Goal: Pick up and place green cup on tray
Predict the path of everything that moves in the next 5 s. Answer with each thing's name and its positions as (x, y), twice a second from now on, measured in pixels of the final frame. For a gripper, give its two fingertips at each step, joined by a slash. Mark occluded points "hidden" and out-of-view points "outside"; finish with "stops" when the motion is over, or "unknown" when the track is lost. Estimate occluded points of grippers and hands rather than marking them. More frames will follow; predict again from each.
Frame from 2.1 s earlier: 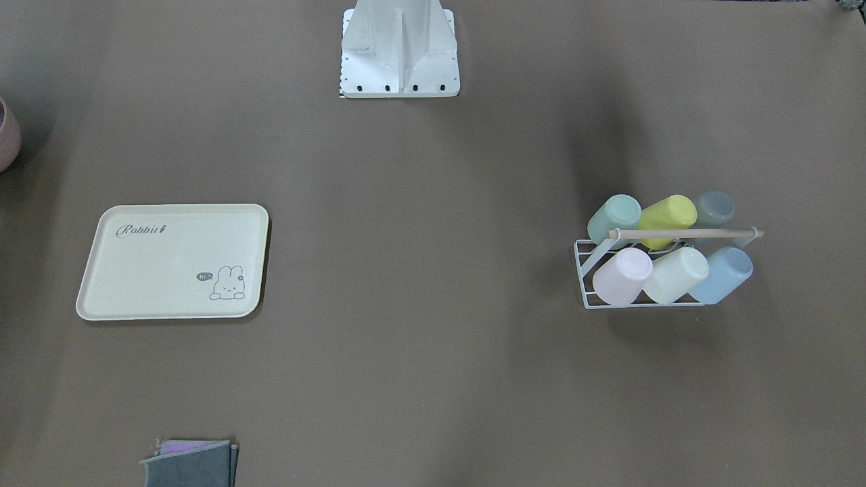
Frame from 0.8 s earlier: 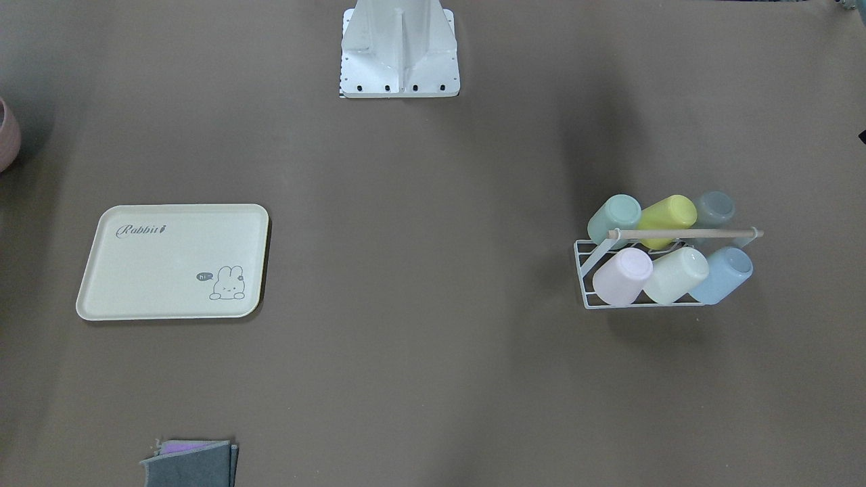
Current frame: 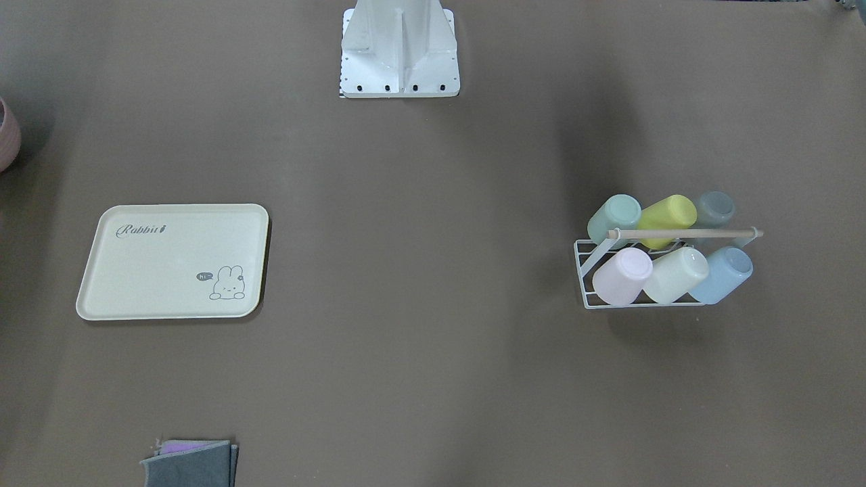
robot's left gripper: outside outside outside outside/(836, 146) (797, 178)/(739, 162) (712, 176)/(660, 153) (651, 169)/(617, 145) (624, 182)/(617, 152) (598, 187)/(609, 155) (585, 196)/(602, 165) (577, 215)/(599, 183)
robot's right gripper: outside outside outside outside (44, 235)/outside (83, 245)/(35, 249) (100, 246)/(53, 250) (105, 251)/(58, 255) (109, 259)/(61, 264) (106, 262)/(72, 266) (102, 263)/(81, 265)

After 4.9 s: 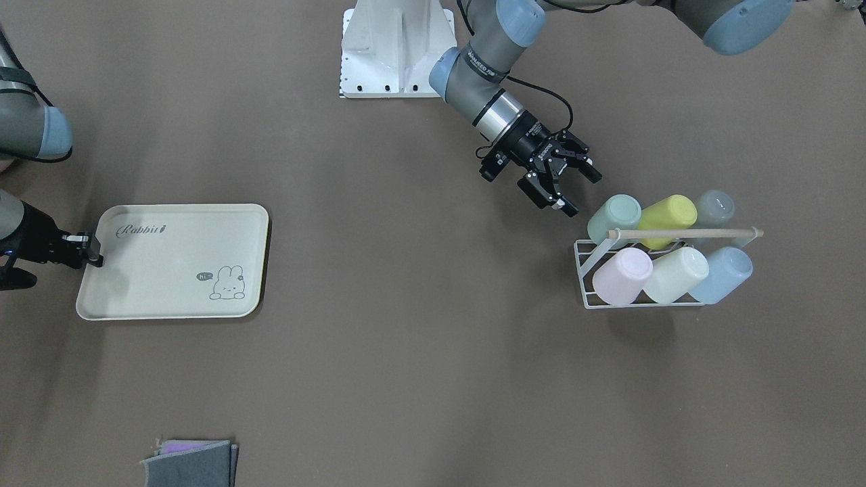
green cup: (613, 221) (613, 221) (613, 221) (613, 221) (614, 221) (614, 221) (615, 220) (616, 215) (621, 195) (626, 175) (624, 158)
white rabbit tray: (175, 261) (174, 263) (173, 264) (182, 268) (222, 281) (262, 294) (318, 299) (381, 296) (391, 295) (400, 294) (409, 294)
robot's left gripper: (577, 213)/(599, 182) (577, 226)/(601, 194) (585, 230)/(608, 198) (593, 237)/(617, 207) (605, 243)/(628, 213) (603, 242)/(626, 213) (607, 237)/(628, 210) (618, 231)/(635, 207) (622, 223)/(637, 201) (640, 196)/(652, 174) (638, 161)/(644, 141)
robot's right gripper: (101, 264)/(80, 265) (100, 263)/(86, 265) (94, 265)/(92, 265) (82, 270)/(79, 270) (90, 279)/(88, 279) (145, 300)/(143, 300) (234, 304)/(232, 304) (298, 301)/(295, 301) (319, 299)/(317, 300) stops

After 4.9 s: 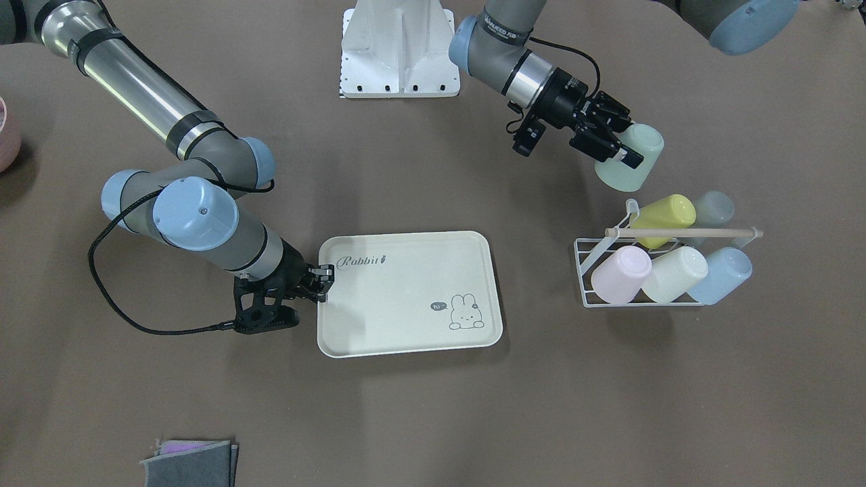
green cup: (631, 157) (571, 166) (513, 177) (475, 211) (438, 244) (404, 278) (409, 305) (412, 318) stops
white rabbit tray: (409, 294) (407, 300) (406, 306) (408, 308) stops
robot's left gripper: (641, 165)/(649, 143) (601, 147)/(589, 137) (536, 171)/(506, 173) (478, 205)/(442, 204) (444, 239)/(405, 234) (424, 281)/(385, 275) (427, 310)/(389, 307) (427, 325)/(389, 324) stops
robot's right gripper: (322, 300)/(320, 300) (315, 307)/(312, 308) (319, 311)/(317, 311) (327, 313)/(317, 314) (335, 314)/(293, 321) (261, 312)/(207, 320) (169, 298)/(103, 309) (64, 261)/outside outside outside outside

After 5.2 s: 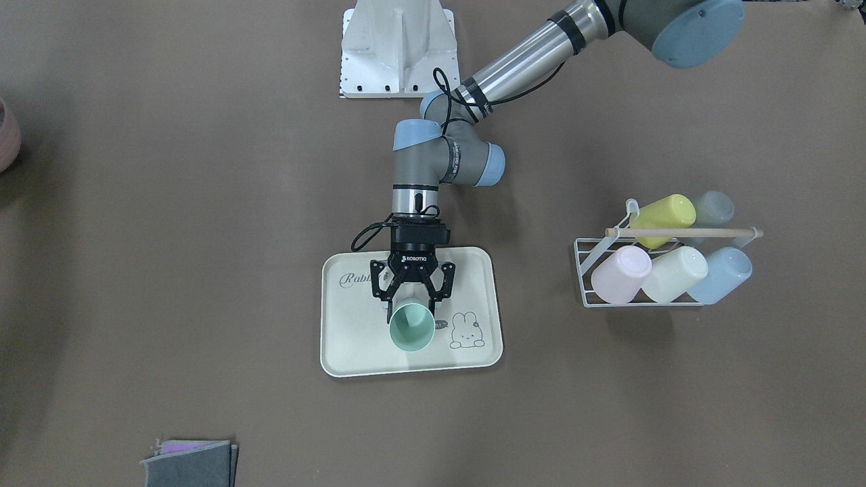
green cup: (411, 321) (416, 316) (418, 310) (417, 302) (415, 295) stops
robot's left gripper: (427, 323)/(390, 322) (429, 320)/(393, 319) (433, 316)/(393, 315) (434, 308)/(388, 306) (436, 292)/(385, 286) (443, 271)/(390, 260) (470, 251)/(414, 234) (553, 267)/(494, 255) (713, 284)/(648, 274) outside/(811, 239) outside

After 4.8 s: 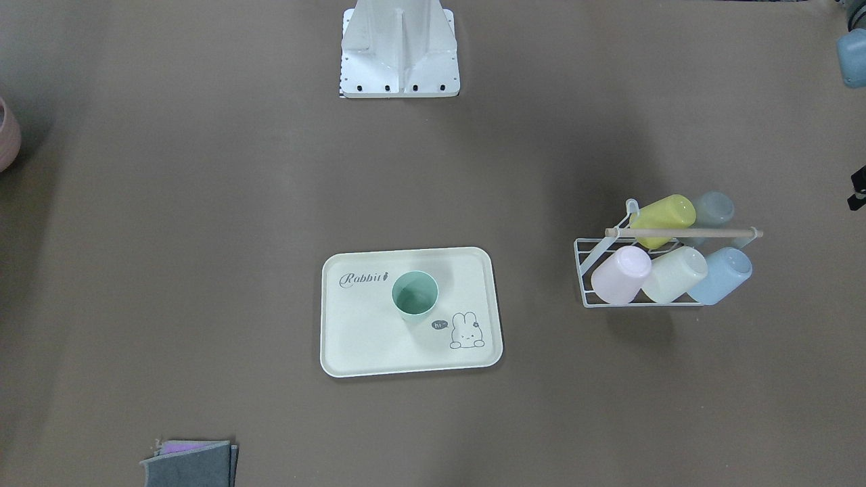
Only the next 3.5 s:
robot's left gripper: outside/(852, 209) outside outside stops

